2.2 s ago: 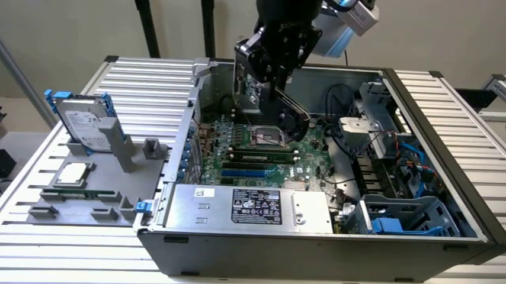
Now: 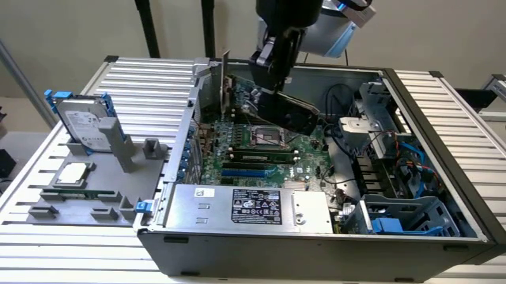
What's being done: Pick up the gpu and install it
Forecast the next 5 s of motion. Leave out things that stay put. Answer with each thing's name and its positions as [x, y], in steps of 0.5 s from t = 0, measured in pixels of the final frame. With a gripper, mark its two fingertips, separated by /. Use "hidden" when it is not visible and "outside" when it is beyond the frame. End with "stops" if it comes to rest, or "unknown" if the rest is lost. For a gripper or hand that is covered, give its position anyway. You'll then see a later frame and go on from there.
graphics card: [269, 105] [268, 106] [268, 107] [267, 109] [267, 112] [267, 115] [267, 118] [266, 121] [264, 126] [259, 129] [256, 133]
gripper: [271, 98]/[271, 98] [271, 100]/[271, 100] [271, 101]/[271, 101] [271, 102]/[271, 102] [272, 104]/[272, 104] [273, 105]/[273, 105] [272, 109]/[272, 109] [270, 115]/[270, 115] [268, 121]/[268, 121] [263, 125]/[263, 125] [259, 129]/[259, 129]

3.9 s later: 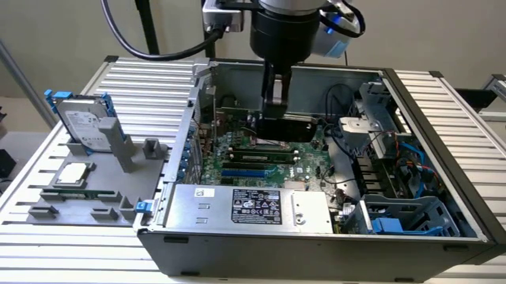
graphics card: [265, 125] [260, 129] [256, 132] [253, 135] [250, 137] [247, 139] [247, 143] [246, 146] [246, 149] [245, 153] [244, 156]
gripper: [269, 120]/[269, 120] [264, 124]/[264, 124] [260, 128]/[260, 128] [257, 131]/[257, 131] [253, 133]/[253, 133] [251, 136]/[251, 136] [250, 139]/[250, 139] [249, 143]/[249, 143] [249, 146]/[249, 146] [248, 150]/[248, 150] [247, 154]/[247, 154]

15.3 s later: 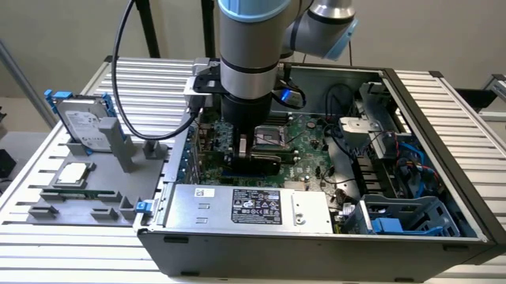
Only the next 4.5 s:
gripper: [242, 160]/[242, 160] [242, 160]/[242, 160] [242, 160]/[242, 160] [242, 159]/[242, 159] [241, 160]/[241, 160] [241, 160]/[241, 160] [241, 161]/[241, 161] [241, 162]/[241, 162] [242, 139]/[240, 174] [242, 130]/[241, 166]

